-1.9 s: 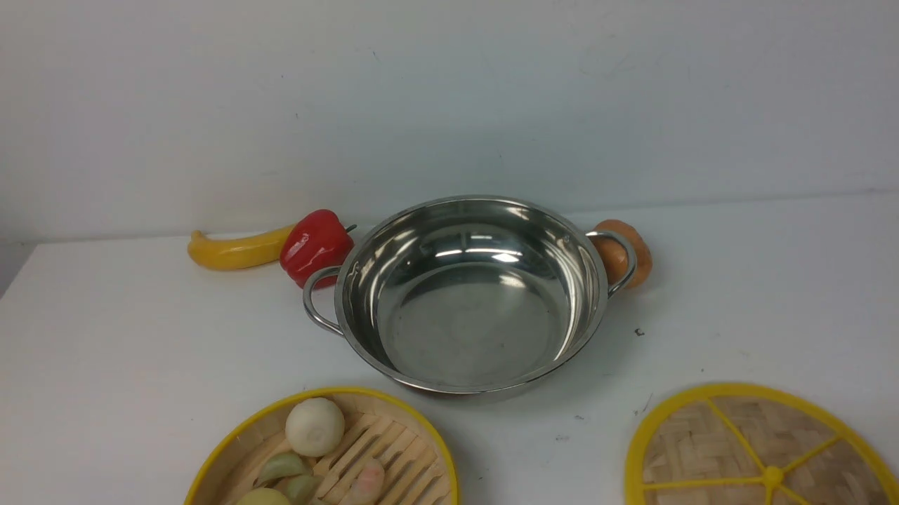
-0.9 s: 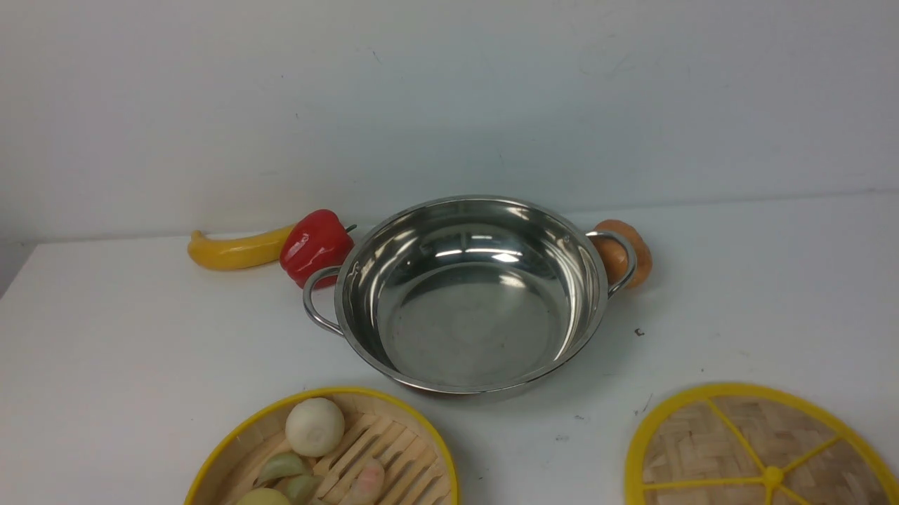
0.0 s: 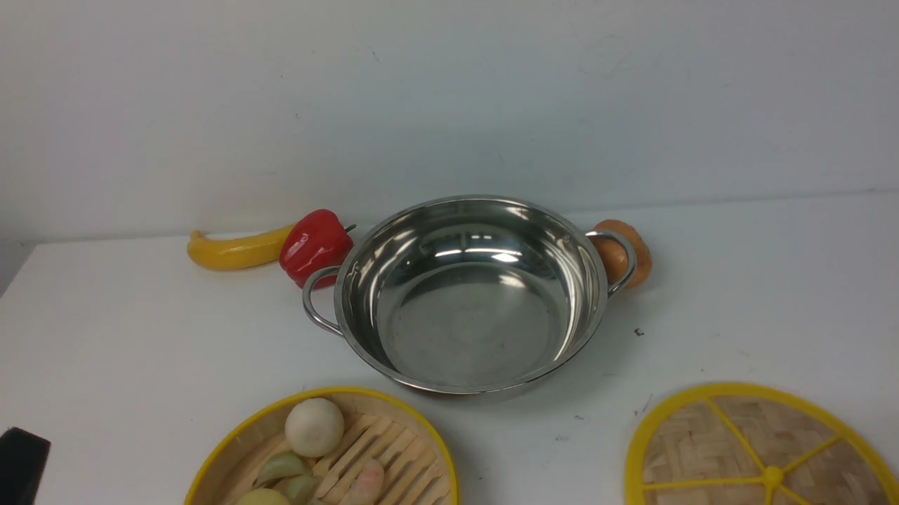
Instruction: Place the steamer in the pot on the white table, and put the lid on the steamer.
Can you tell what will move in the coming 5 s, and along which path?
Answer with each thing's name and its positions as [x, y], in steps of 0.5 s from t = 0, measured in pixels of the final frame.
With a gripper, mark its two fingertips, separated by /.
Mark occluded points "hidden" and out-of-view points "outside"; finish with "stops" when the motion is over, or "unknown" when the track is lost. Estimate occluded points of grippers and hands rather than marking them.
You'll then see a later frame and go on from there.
bamboo steamer with food: [322, 494] [322, 494] [322, 494] [322, 494] [322, 494] [322, 494] [322, 494] [322, 494] [308, 494] [280, 502] [262, 480]
robot's left gripper: [5, 458]/[17, 448] outside/[19, 435] [65, 460]/[103, 464] [176, 402]/[225, 416] [213, 418]/[249, 427] [227, 439]/[260, 448] [233, 445]/[265, 455] [239, 456]/[253, 461] [229, 465]/[231, 466] [204, 486]/[207, 488] [159, 454]/[162, 456]

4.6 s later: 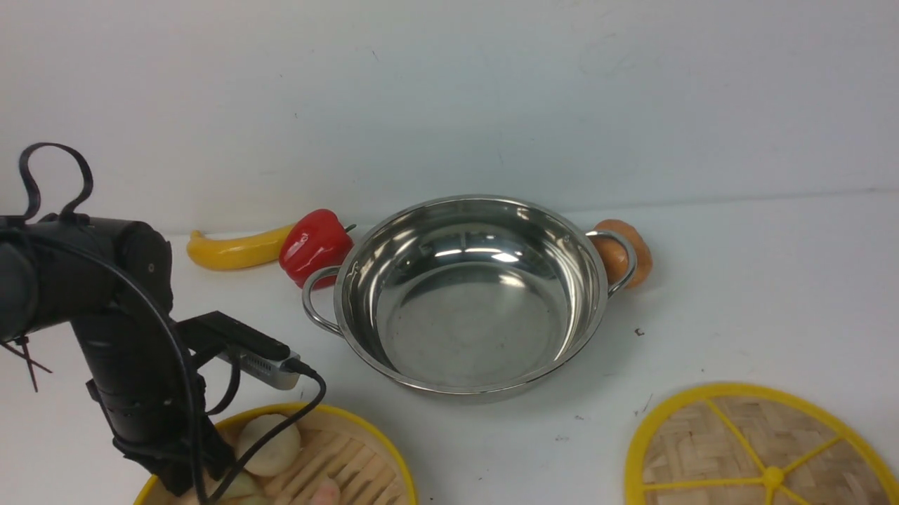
bamboo steamer with food: [274, 504] [258, 474] [274, 335] [378, 229] [400, 250] [414, 252] [424, 266] [414, 326] [426, 398] [427, 470] [419, 422]
robot's left gripper: [195, 482]/[197, 483] [165, 446]/[168, 447] [169, 281]/[173, 282] [277, 178]/[280, 179] [317, 195]/[320, 196] [318, 198]/[321, 198] [337, 218]/[340, 218] [318, 234]/[321, 234] [326, 295]/[329, 297] [324, 428]/[327, 429] [319, 360]/[321, 362]

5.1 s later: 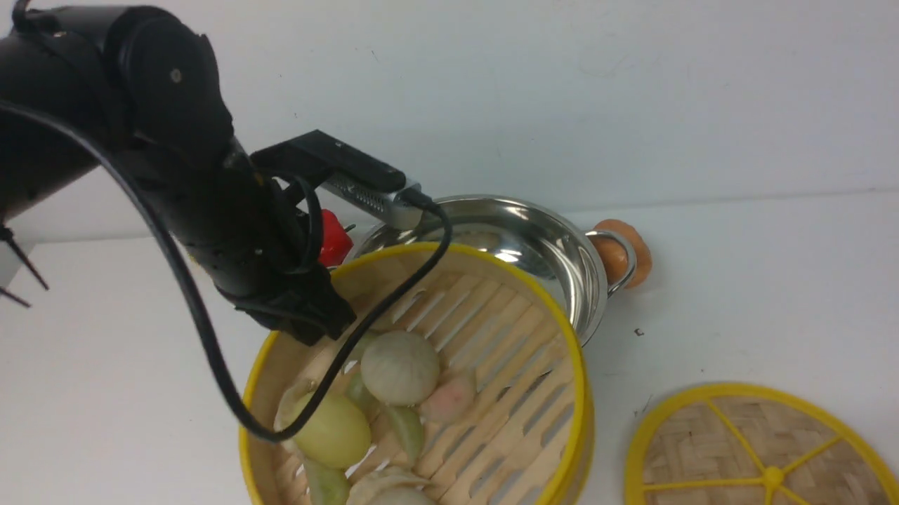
bamboo steamer with food: [417, 407] [438, 296] [455, 241] [464, 245] [464, 257] [464, 269] [464, 281] [464, 288] [465, 296] stops
robot's left gripper: [324, 334]/[327, 336] [351, 219]/[354, 221] [375, 168]/[377, 170] [387, 183]/[389, 184] [395, 199]/[397, 201] [393, 225]/[395, 226] [399, 225]/[401, 227] [393, 220]/[410, 231] [405, 168]/[428, 181] [375, 18]/[396, 24] outside

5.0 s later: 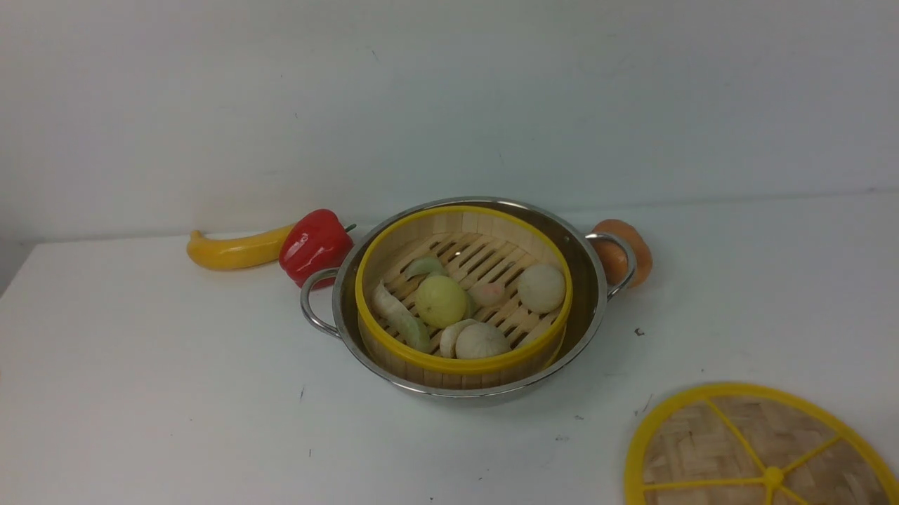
robot's left gripper: outside outside [133, 303]/[143, 304] [23, 500]/[38, 499] outside stops
robot's right gripper: outside outside outside outside outside outside outside outside outside outside [847, 382]/[874, 366]

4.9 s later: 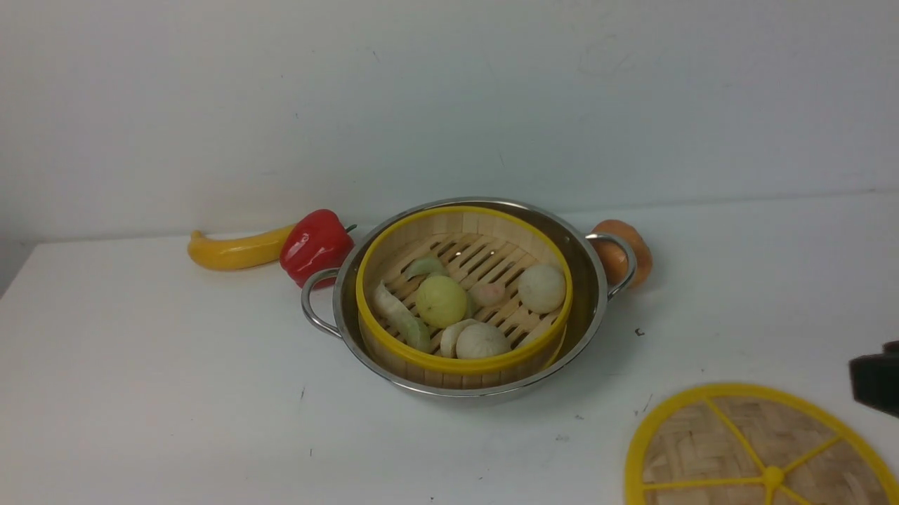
yellow-rimmed woven lid: [768, 485] [768, 485] [768, 485] [768, 485] [768, 485] [768, 485] [770, 485] [771, 485] [771, 485] [771, 485] [779, 391]
robot's right gripper: [875, 375]/outside [831, 433]/[855, 414] [787, 498]/[818, 463] [763, 465]/[790, 435] [771, 472]/[797, 443] [761, 483]/[788, 455] [764, 489]/[789, 461] [763, 486]/[785, 464] [762, 490]/[783, 468] [777, 490]/[787, 479] [796, 399]/[808, 388]

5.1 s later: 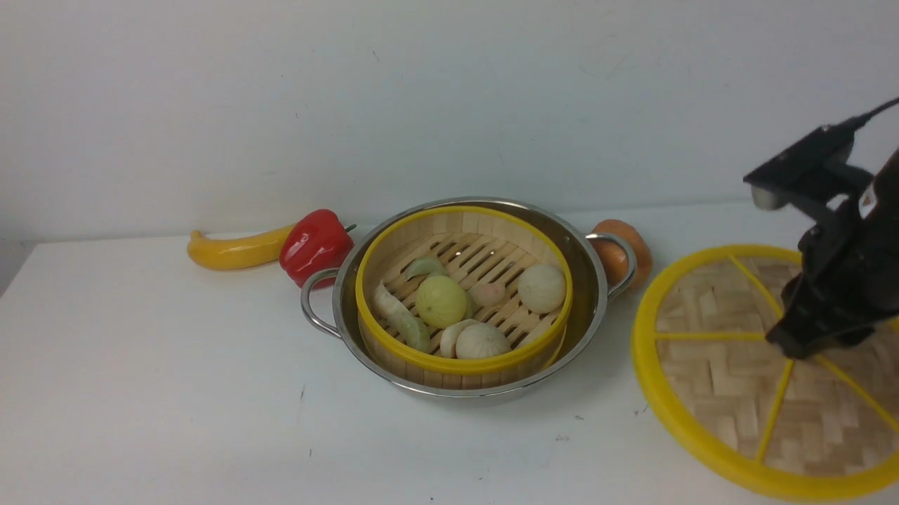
yellow-rimmed woven lid: [781, 372] [603, 285] [515, 258] [488, 243] [471, 260] [460, 255] [454, 251] [466, 249] [471, 233] [470, 246] [467, 265]
robot's right gripper: [794, 350]/[806, 340] [624, 260]/[634, 249] [529, 237]/[538, 227] [497, 225]/[505, 215] [483, 245]/[491, 235] [479, 241]/[487, 231] [455, 235]/[463, 226] [480, 232]/[488, 221] [482, 203]/[490, 192] [480, 238]/[488, 228] [470, 248]/[478, 239]

